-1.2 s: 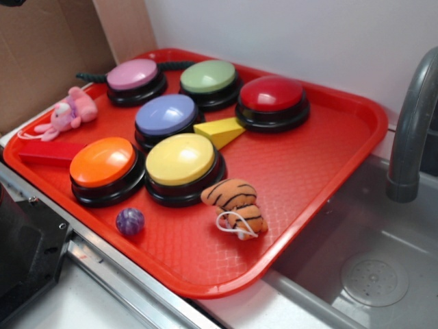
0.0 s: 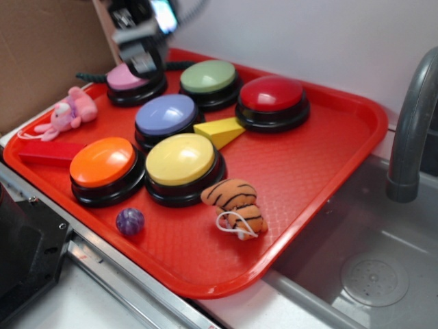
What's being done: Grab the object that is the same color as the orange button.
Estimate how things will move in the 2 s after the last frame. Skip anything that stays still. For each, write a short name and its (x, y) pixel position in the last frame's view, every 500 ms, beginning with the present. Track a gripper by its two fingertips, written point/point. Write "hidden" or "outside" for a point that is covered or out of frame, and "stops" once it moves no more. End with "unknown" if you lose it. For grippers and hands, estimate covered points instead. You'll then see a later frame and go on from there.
black robot gripper: (151, 74)/(170, 36) (187, 178)/(234, 134) (208, 223)/(259, 186) (222, 228)/(268, 201) (221, 227)/(259, 204)

